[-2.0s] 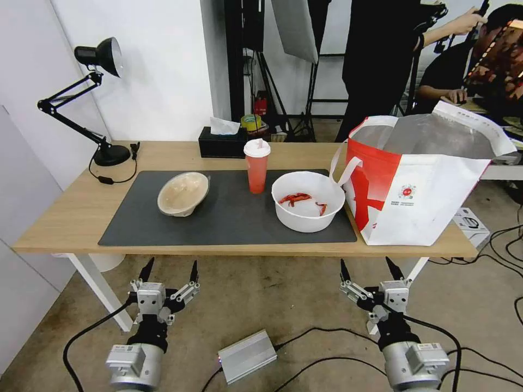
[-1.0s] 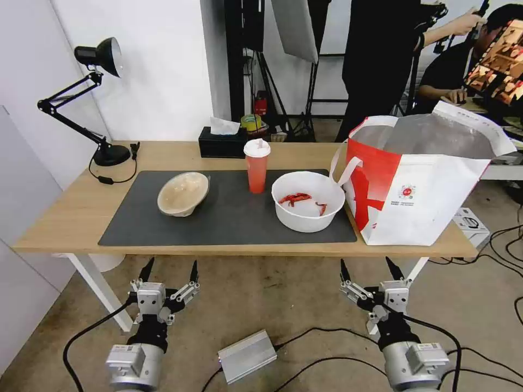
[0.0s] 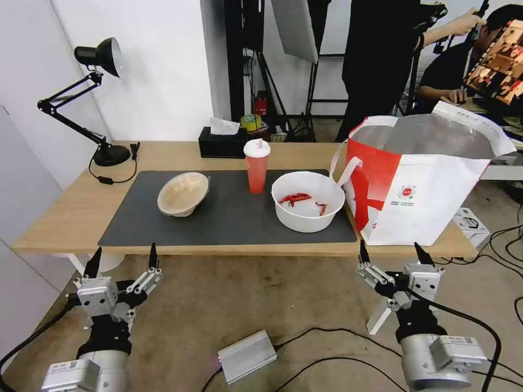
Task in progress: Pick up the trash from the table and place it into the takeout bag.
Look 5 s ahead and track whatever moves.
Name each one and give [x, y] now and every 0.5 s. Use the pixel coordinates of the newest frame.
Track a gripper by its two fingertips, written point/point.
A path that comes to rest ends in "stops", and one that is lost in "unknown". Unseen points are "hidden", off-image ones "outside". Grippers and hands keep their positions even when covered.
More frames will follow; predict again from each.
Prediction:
robot's right gripper: [415, 244]/[363, 242] [405, 243]/[355, 241] [386, 227]/[340, 229] [367, 198]/[324, 205] [338, 196]/[301, 207] [310, 192]/[277, 205] [303, 196]/[274, 207] [296, 197]/[267, 206] [291, 201]/[262, 210] [288, 204]/[260, 212] [280, 206]/[266, 210]

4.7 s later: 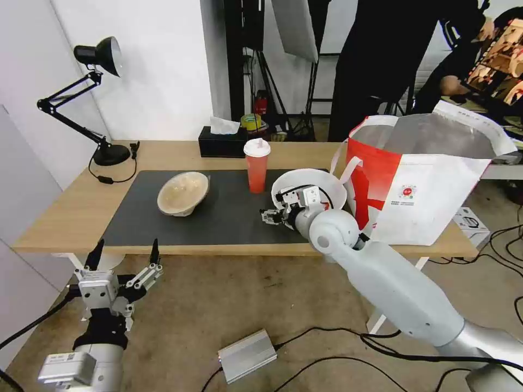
white plastic bowl with red scraps: [309, 198] [308, 199] [307, 200] [305, 199] [298, 193] [291, 186] [284, 166] [279, 137] [278, 110] [294, 86] [319, 71]
robot's left gripper: [101, 244]/[157, 242] [100, 243]/[156, 240] [100, 243]/[156, 240] [100, 243]/[157, 240] [102, 243]/[157, 240] [99, 240]/[155, 236] [101, 245]/[154, 240] [99, 246]/[151, 241] [94, 247]/[147, 242] stops
robot's right gripper: [284, 205]/[261, 211] [277, 207]/[269, 209] [274, 205]/[273, 205] [273, 198]/[273, 198] [268, 194]/[268, 194] [258, 190]/[258, 190] [243, 168]/[243, 168] [240, 144]/[239, 144] [244, 102]/[244, 102] [256, 71]/[256, 71] [283, 56]/[283, 57]

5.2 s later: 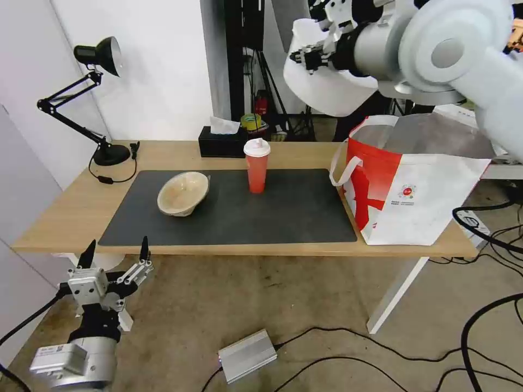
white plastic bowl with red scraps: [331, 68] [377, 76] [405, 95] [425, 108] [433, 112] [430, 114] [426, 109] [418, 106] [411, 115] [411, 118] [418, 120]
robot's left gripper: [93, 244]/[146, 239] [76, 242]/[132, 236] [78, 235]/[135, 231] [79, 233]/[136, 229] [80, 234]/[137, 230] [85, 236]/[141, 232] [84, 235]/[140, 232] [81, 233]/[139, 229] [81, 232]/[138, 228] [81, 232]/[138, 228] [85, 233]/[141, 229]
robot's right gripper: [294, 56]/[294, 56] [331, 63]/[330, 63] [373, 86]/[373, 86] [394, 97]/[394, 97] [400, 101]/[400, 101] [398, 106]/[398, 106] [394, 96]/[394, 96] [387, 95]/[387, 95] [382, 104]/[381, 104] [382, 109]/[382, 109] [387, 112]/[387, 112]

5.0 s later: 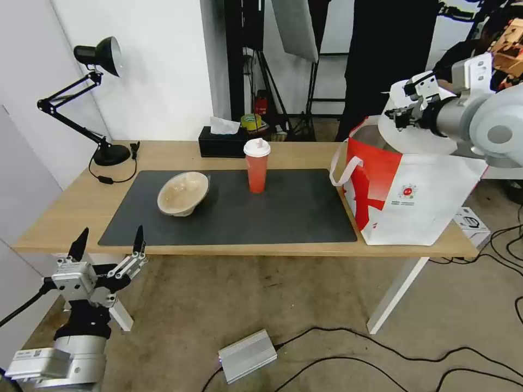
white plastic bowl with red scraps: [418, 120] [414, 127] [411, 138] hidden hidden hidden hidden hidden hidden hidden hidden
robot's right gripper: [387, 112]/[387, 112] [384, 120]/[384, 120] [381, 130]/[381, 130] [389, 129]/[374, 134] [403, 120]/[367, 132] [408, 82]/[364, 97] [386, 75]/[339, 94] [369, 117]/[323, 136] [353, 157]/[309, 175] [351, 195]/[306, 212] [372, 223]/[323, 232]

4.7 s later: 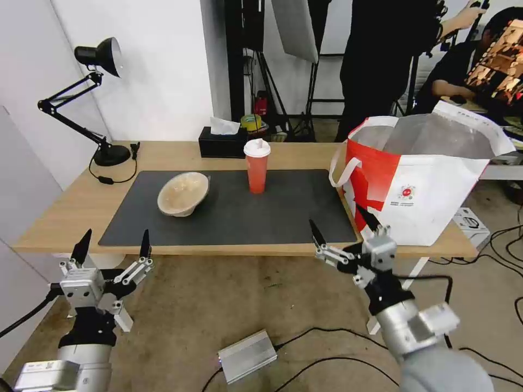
robot's left gripper: [88, 234]/[148, 233] [86, 229]/[148, 229] [93, 233]/[154, 231] [92, 243]/[153, 238] [92, 243]/[154, 239] [89, 243]/[151, 238] [88, 237]/[149, 233] [91, 243]/[150, 239] [90, 245]/[149, 241] stops
robot's right gripper: [359, 207]/[312, 222] [389, 223]/[338, 231] [411, 223]/[359, 226] [410, 226]/[358, 228] [403, 228]/[351, 230] [398, 229]/[346, 233] [377, 224]/[332, 229] [351, 191]/[311, 198] [324, 180]/[288, 187] [302, 177]/[268, 185] [290, 173]/[258, 179]

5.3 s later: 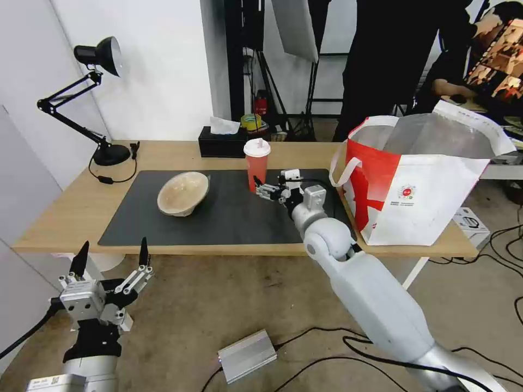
red drink cup with white lid: [257, 166] [257, 166] [257, 166] [257, 166] [257, 166] [255, 165] [254, 164] [256, 162] [261, 148] [270, 125] [290, 96]
robot's right gripper: [285, 171]/[255, 177] [277, 165]/[247, 172] [273, 162]/[244, 168] [275, 162]/[247, 166] [269, 164]/[242, 168] [264, 163]/[246, 167] [262, 163]/[248, 165] [266, 160]/[251, 163] [270, 146]/[256, 148] [279, 126]/[263, 128] [300, 98]/[282, 98]

